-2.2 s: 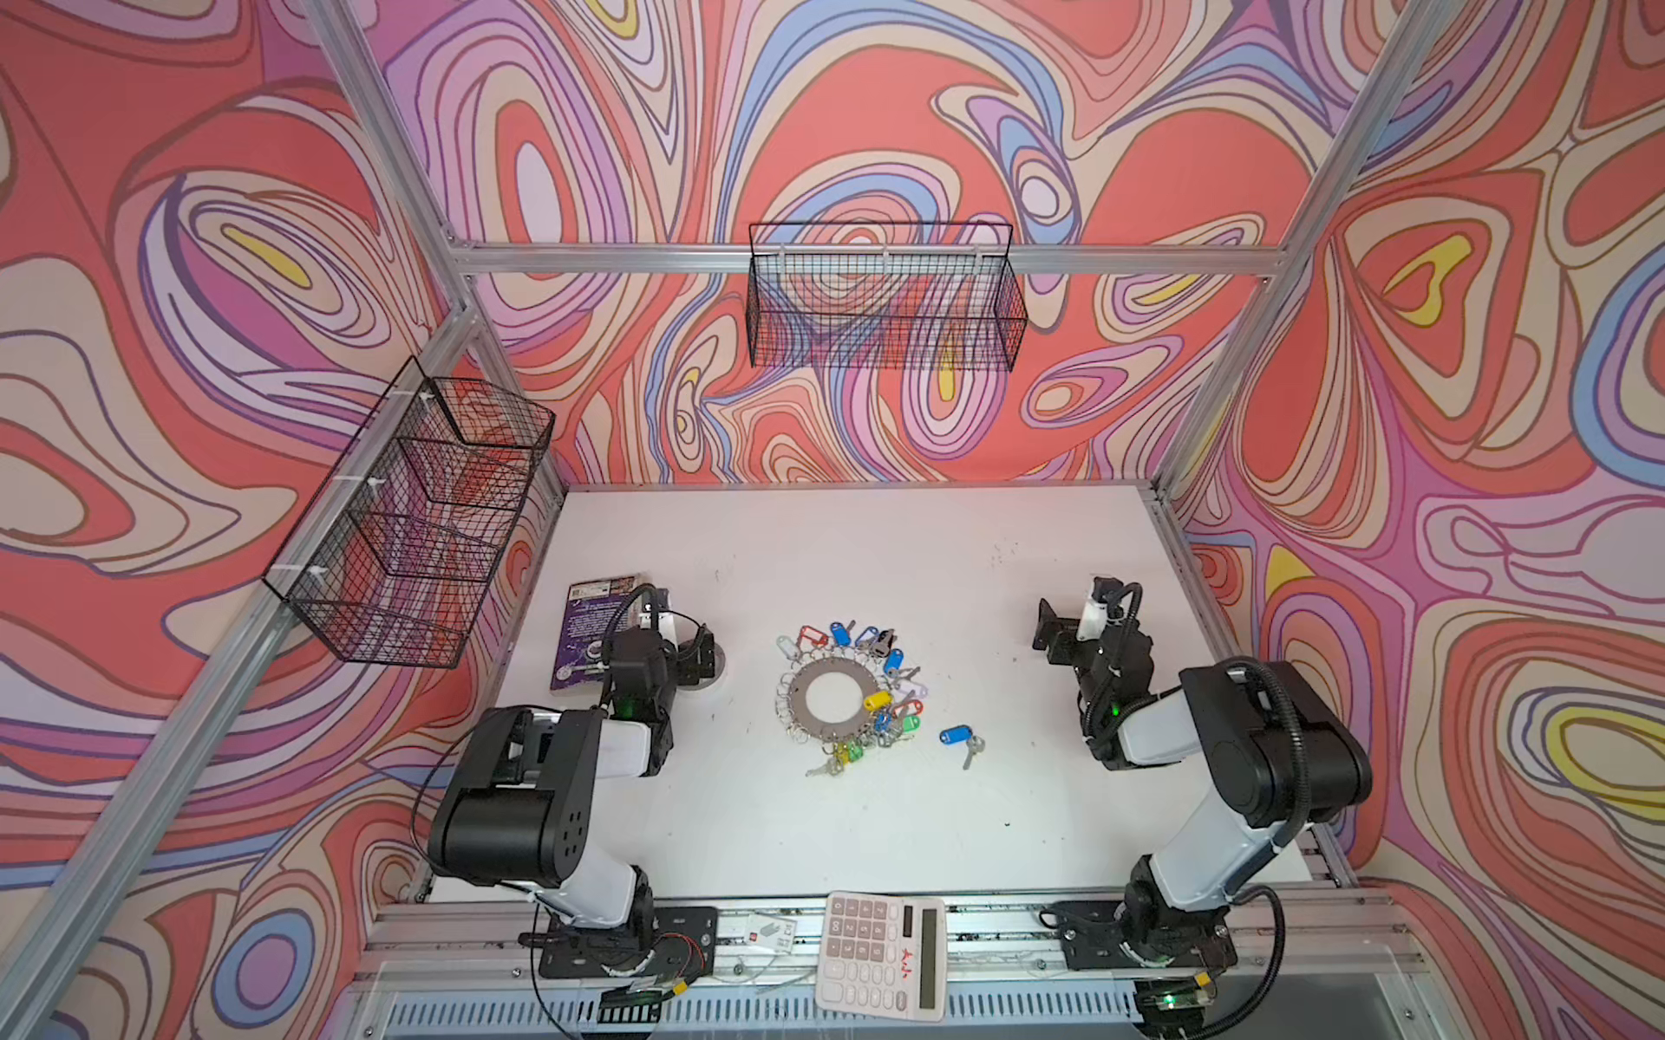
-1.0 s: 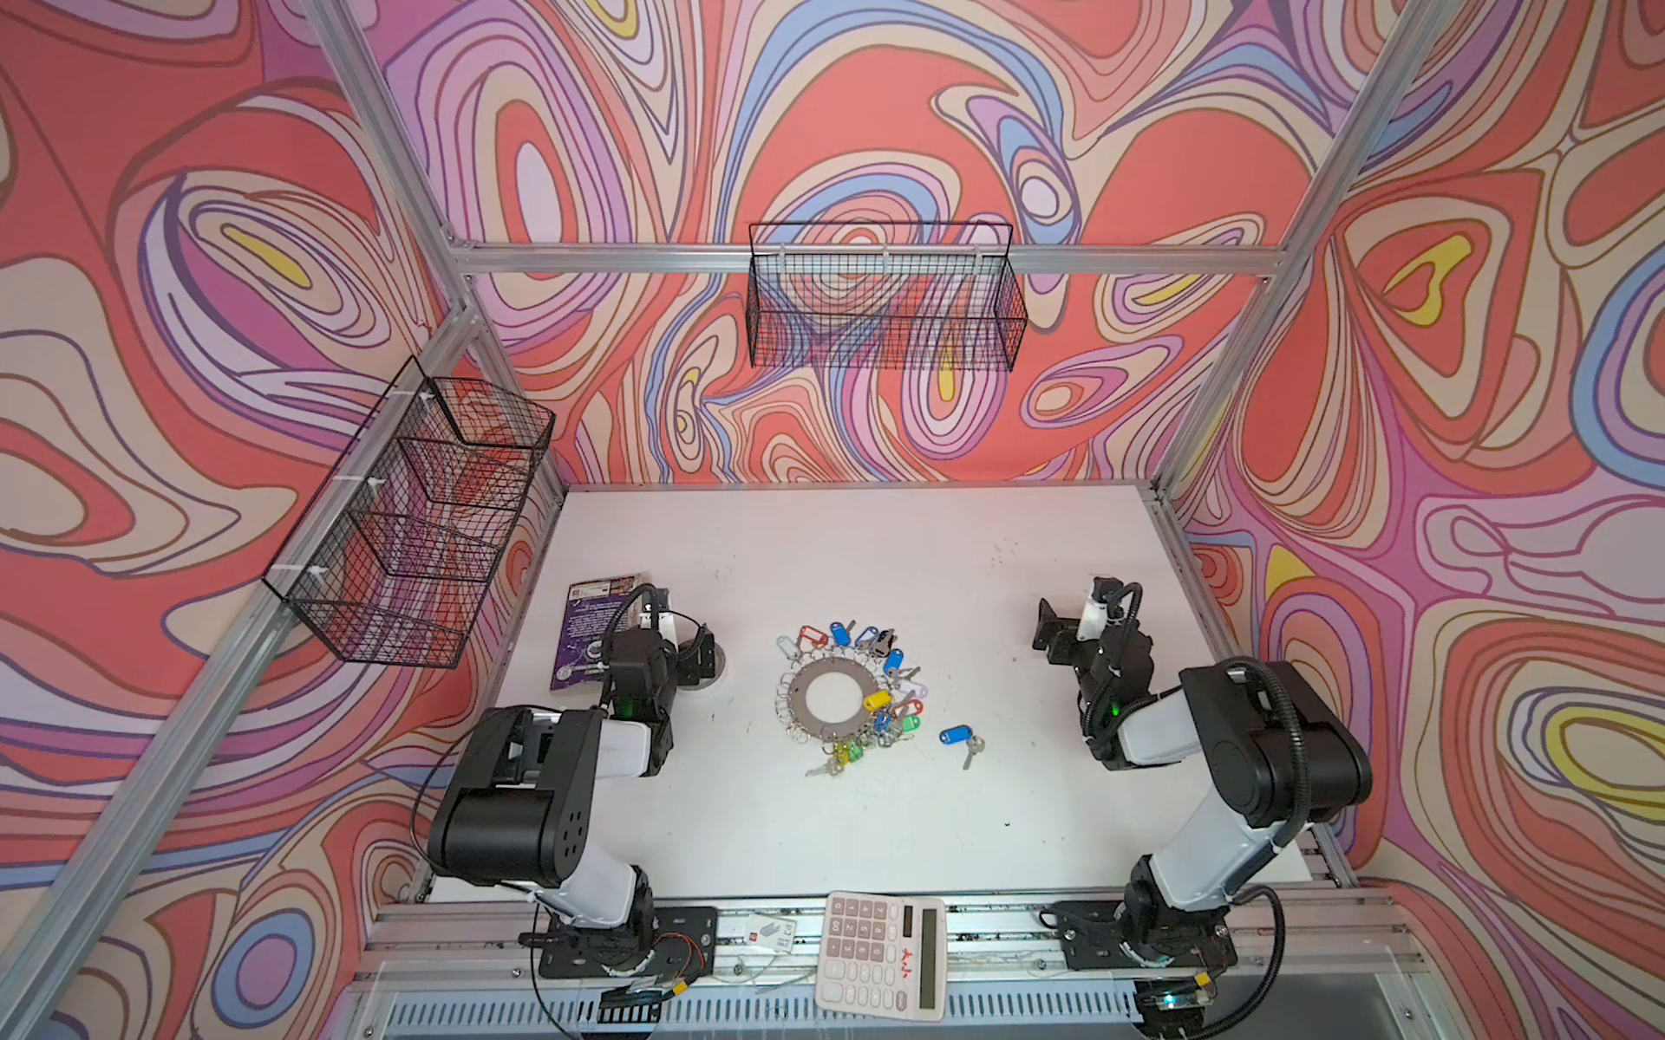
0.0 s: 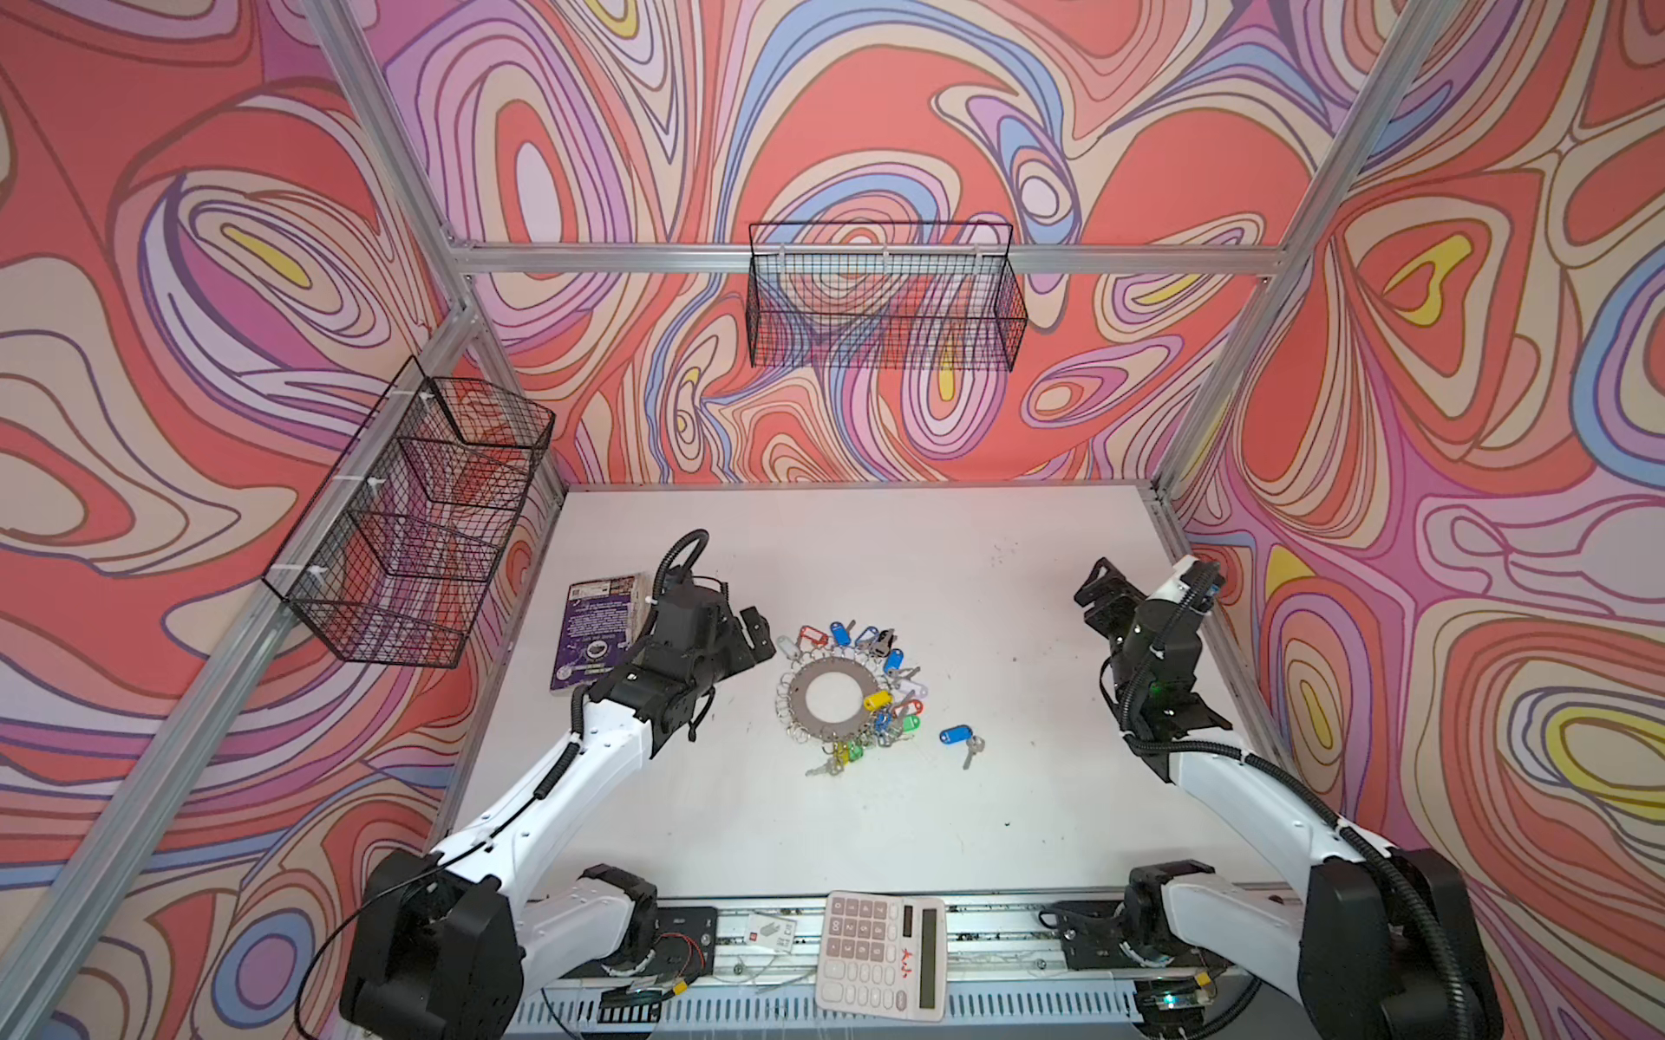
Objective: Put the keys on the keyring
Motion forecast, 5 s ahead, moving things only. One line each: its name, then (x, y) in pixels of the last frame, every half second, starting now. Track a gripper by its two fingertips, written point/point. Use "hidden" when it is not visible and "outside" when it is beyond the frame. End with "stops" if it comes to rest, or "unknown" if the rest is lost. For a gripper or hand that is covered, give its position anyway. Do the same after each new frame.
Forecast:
robot's left gripper: (709, 648)/(765, 624) (767, 711)/(797, 698) (776, 744)/(801, 733) (791, 742)/(813, 732) (801, 743)/(818, 736) (806, 742)/(813, 738) (807, 737)/(812, 734) (799, 733)/(804, 729) (741, 726)/(779, 703) (732, 728)/(770, 706) (728, 730)/(768, 708)
robot's right gripper: (1099, 561)/(1145, 596) (899, 626)/(931, 625) (863, 663)/(889, 660) (861, 665)/(886, 663) (859, 668)/(883, 665) (854, 672)/(878, 670) (852, 673)/(875, 671) (826, 694)/(847, 688) (817, 720)/(832, 715) (817, 725)/(821, 724) (820, 727)/(820, 727)

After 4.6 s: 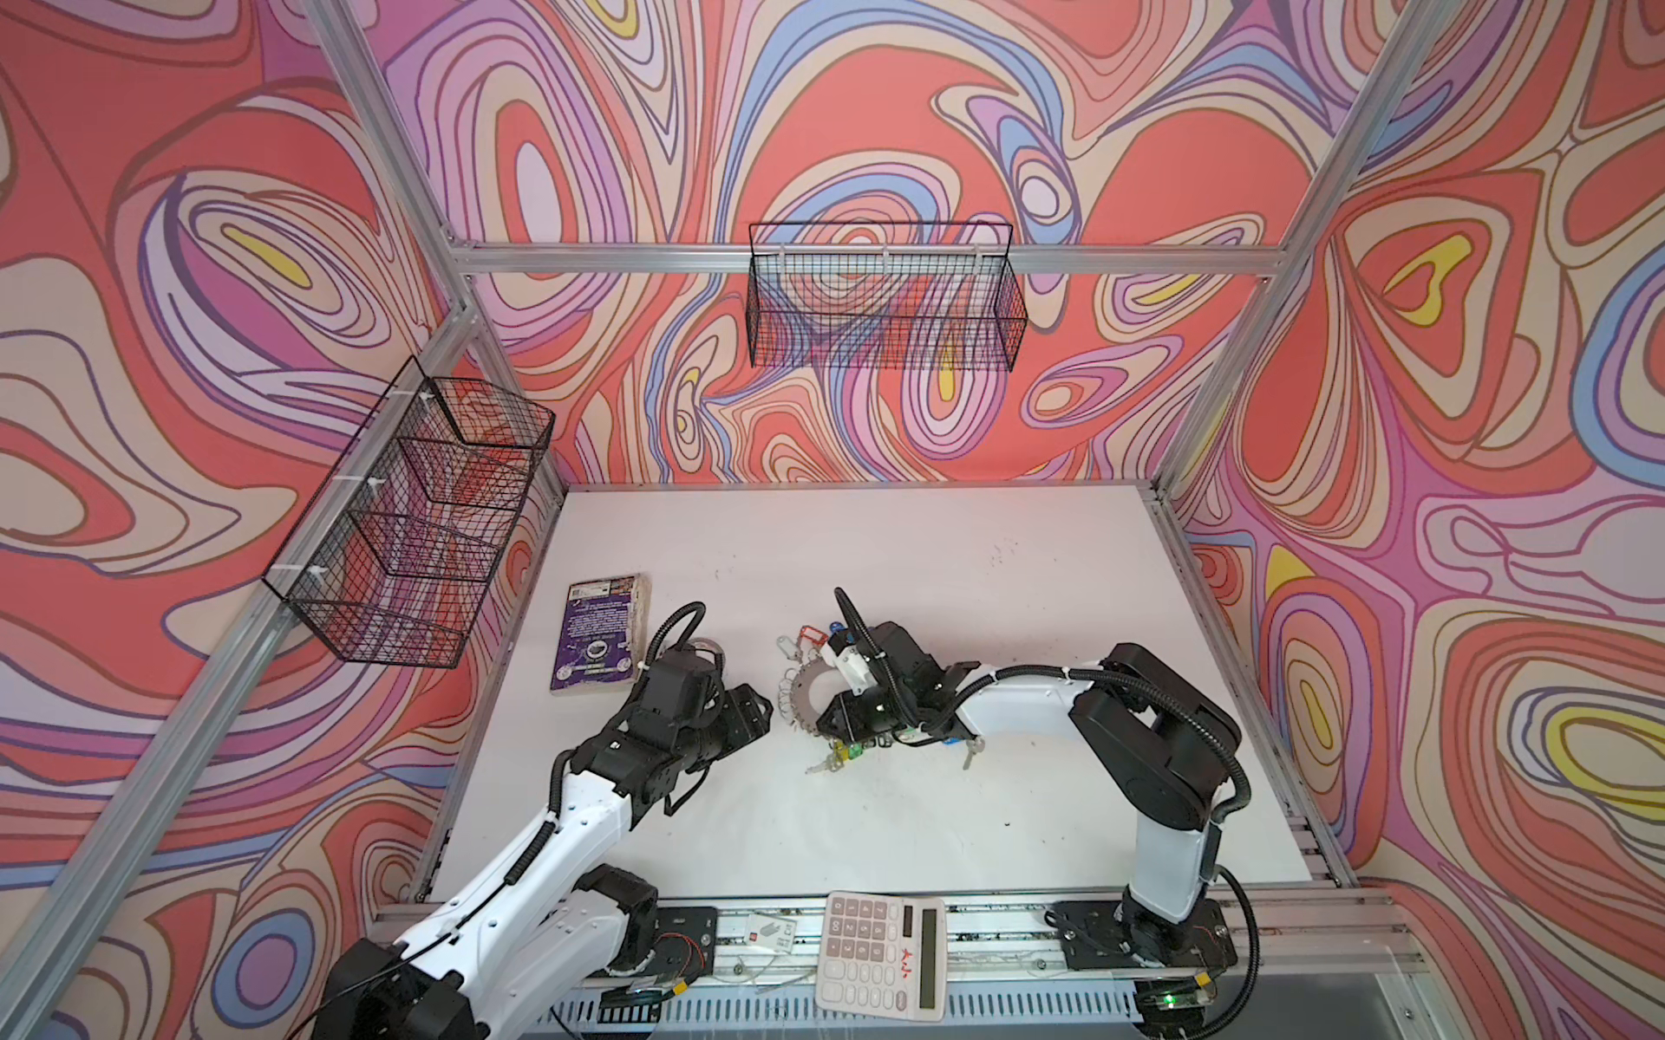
metal keyring disc with coloured keys: (845, 694) (845, 694) (844, 690) (845, 686) (853, 688) (870, 702) (881, 711) (887, 708) stops
robot's left gripper: (730, 729)/(769, 706) (728, 730)/(768, 708) (728, 737)/(768, 715) (766, 732)/(797, 716) (798, 732)/(823, 714) (815, 718)/(837, 696) (826, 718)/(837, 707) (829, 710)/(847, 716) (821, 725)/(844, 748) (849, 709)/(868, 729) (862, 698)/(878, 714)
robot's right gripper: (818, 726)/(821, 725) (821, 727)/(821, 727) (827, 704)/(827, 704) (830, 701)/(830, 701) (840, 702)/(840, 702) (846, 705)/(846, 705) (848, 702)/(848, 702) (856, 697)/(856, 697) (862, 689)/(862, 689) (872, 700)/(872, 700) (873, 698)/(873, 698)

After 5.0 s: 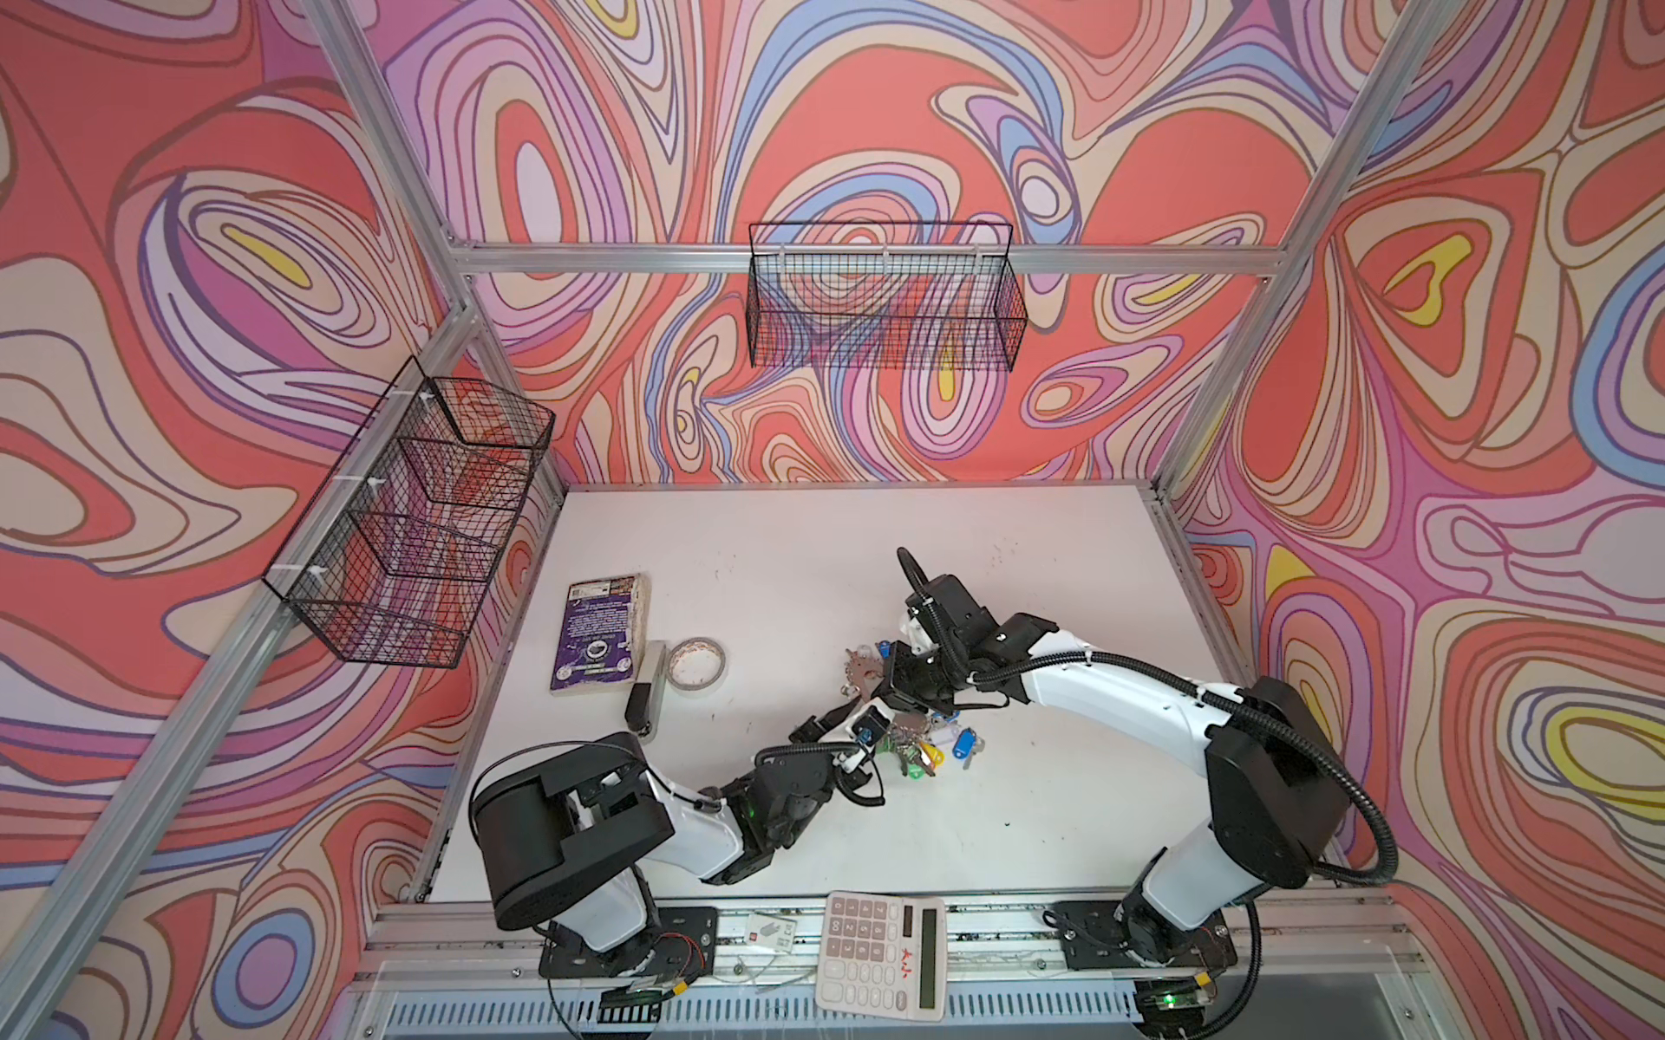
robot's left gripper: (862, 698)/(878, 714) (870, 700)/(879, 709) (874, 701)/(875, 701) (873, 698)/(873, 698) (870, 695)/(881, 706) (856, 706)/(870, 719) (858, 726)/(877, 747) (882, 718)/(896, 731) stops

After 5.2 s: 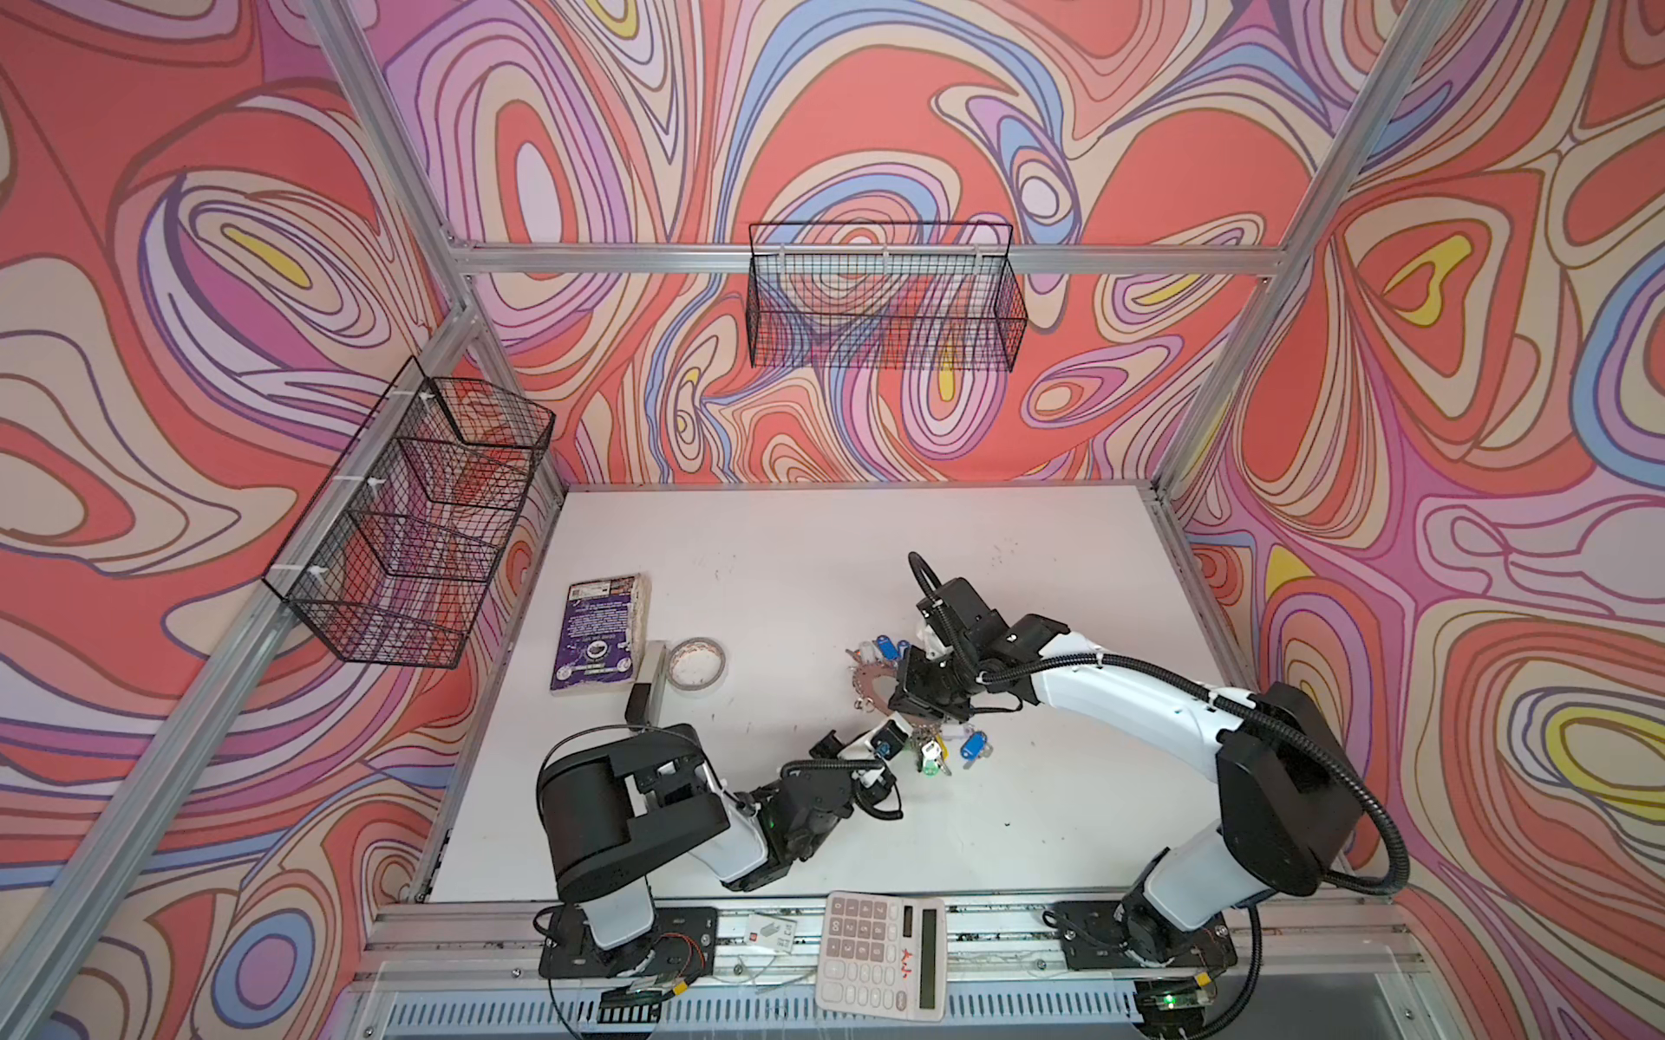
metal keyring disc with coloured keys: (905, 702) (908, 705) (913, 708) (909, 710) (885, 696) (879, 663) (895, 647) (906, 653) (914, 663) (909, 664) (901, 670)
robot's left gripper: (891, 725)/(891, 725) (891, 723)/(892, 723) (897, 728)/(897, 728) (897, 724)/(897, 725) (877, 670)/(878, 671) (870, 620)/(870, 620) (899, 626)/(900, 626) (911, 631)/(911, 632) stops
robot's right gripper: (891, 702)/(891, 702) (892, 699)/(892, 699) (909, 668)/(910, 668) (915, 648)/(937, 655) (927, 618)/(947, 623) (939, 594)/(964, 584) (921, 614)/(925, 604) (921, 621)/(921, 615) (916, 626)/(916, 623) stops

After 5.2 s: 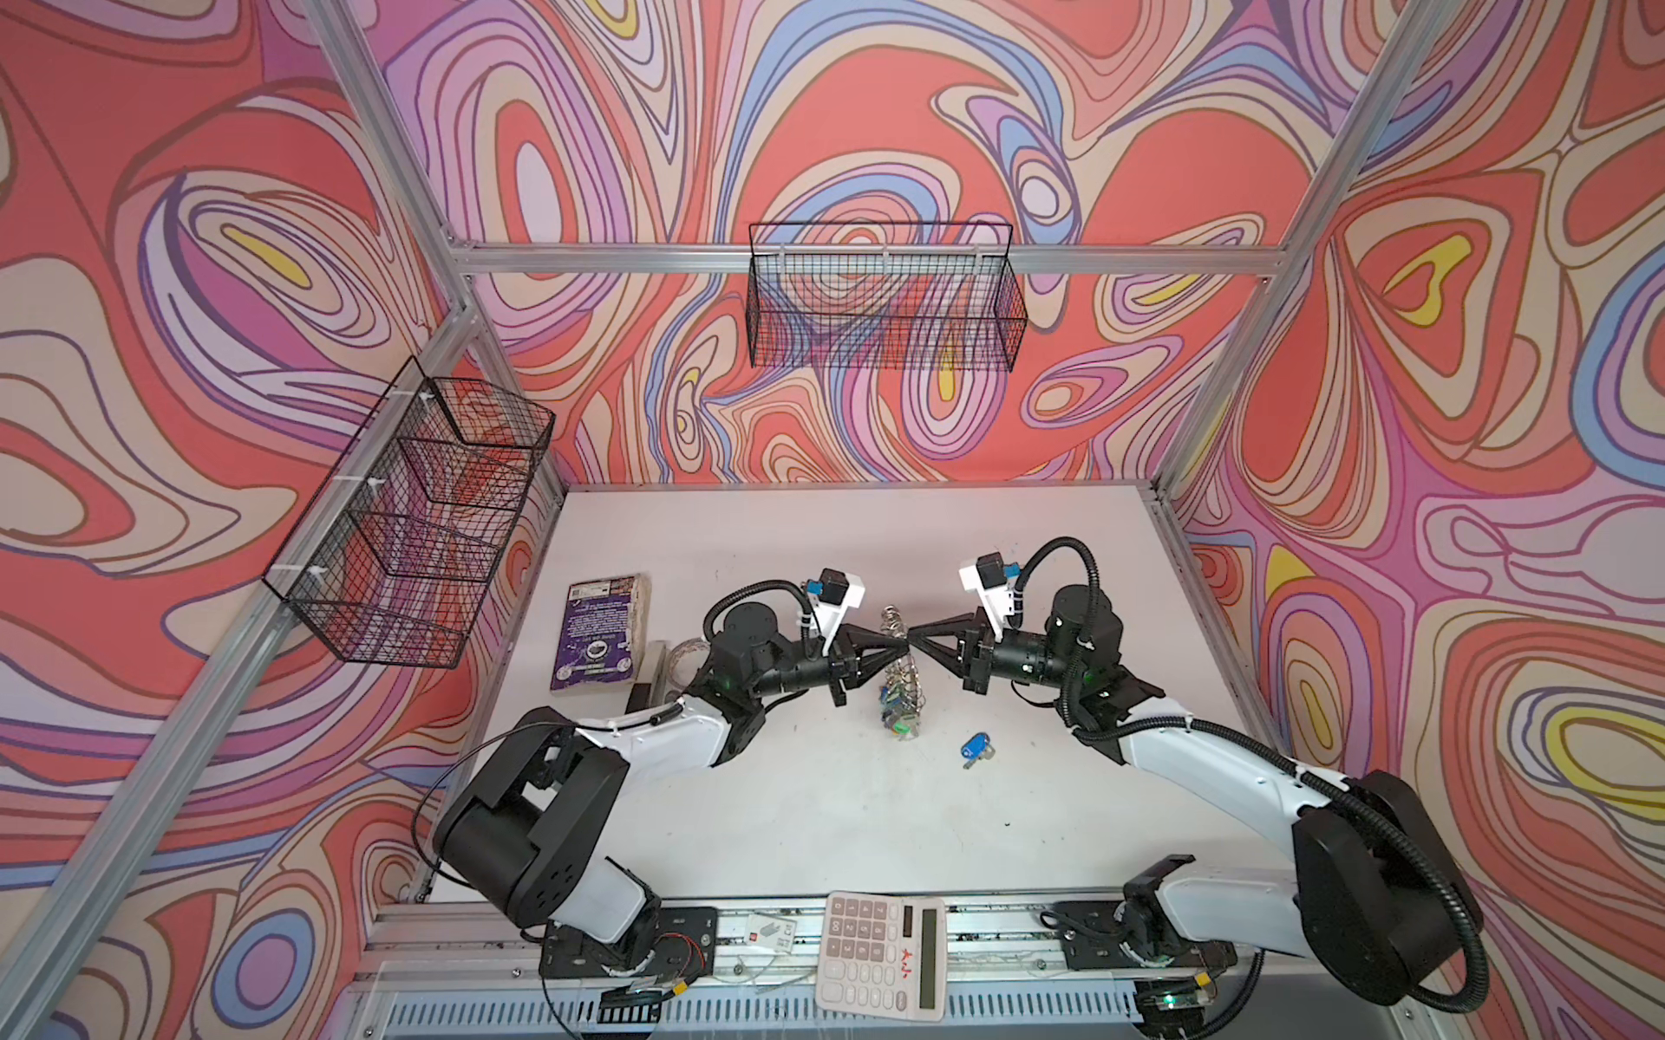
metal keyring disc with coloured keys: (898, 676) (894, 671) (890, 667) (889, 663) (897, 663) (892, 662) (889, 663) (895, 677) (899, 701) (910, 728) (909, 723)
robot's right gripper: (908, 636)/(908, 636) (908, 640)/(908, 640) (907, 640)/(908, 638) (918, 657)/(932, 636) (898, 674)/(910, 661) (902, 666)/(904, 664) (892, 677)/(906, 663) (893, 679)/(899, 674) stops

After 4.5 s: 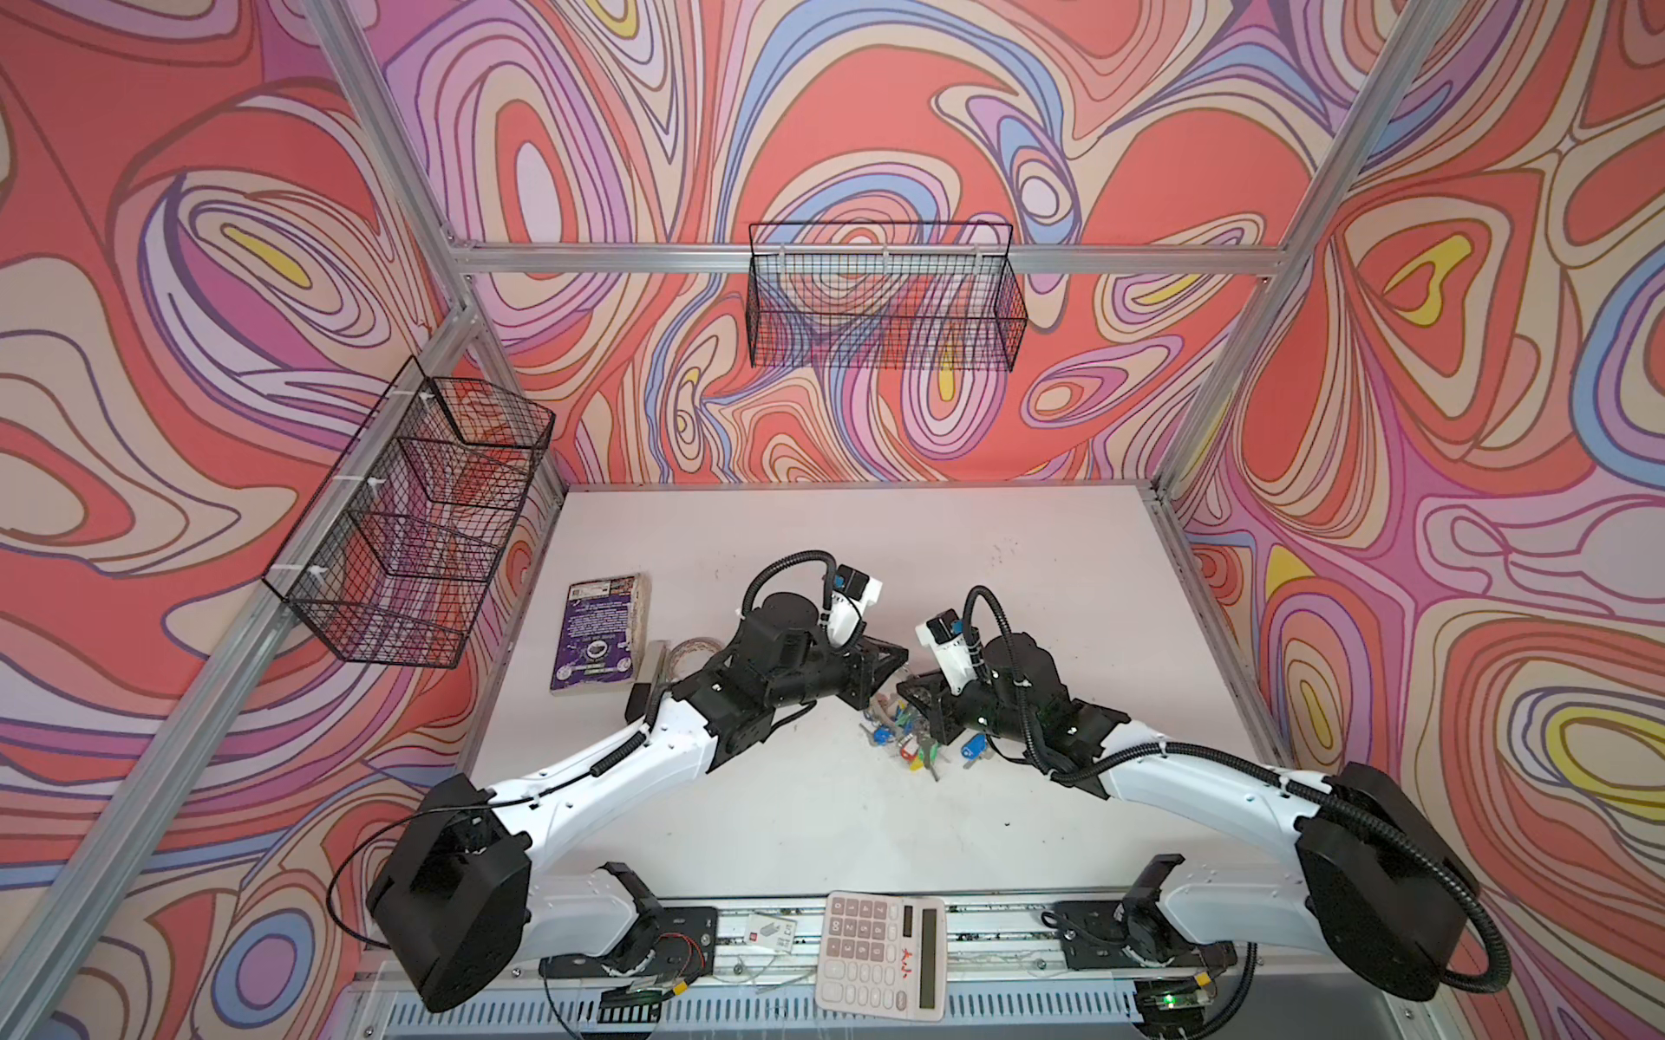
metal keyring disc with coloured keys: (911, 728) (909, 723) (906, 720) (902, 720) (901, 718) (898, 716) (898, 710) (904, 697) (881, 691) (865, 699) (856, 705)
robot's left gripper: (902, 652)/(907, 655) (900, 643)/(913, 645) (892, 687)/(909, 681) (894, 674)/(908, 668) (897, 674)/(909, 669) (905, 669)/(915, 666) (897, 661)/(911, 659) (845, 623)/(861, 621) (847, 639)/(864, 639) (868, 671)/(889, 676) (836, 672)/(860, 684)
robot's right gripper: (899, 687)/(900, 686) (899, 687)/(901, 686) (895, 691)/(897, 690) (894, 692)/(895, 691) (896, 692)/(897, 691) (894, 692)/(896, 691) (893, 697)/(894, 696) (909, 678)/(910, 676) (868, 688)/(869, 686) (860, 701)/(861, 699) (855, 708)/(856, 705)

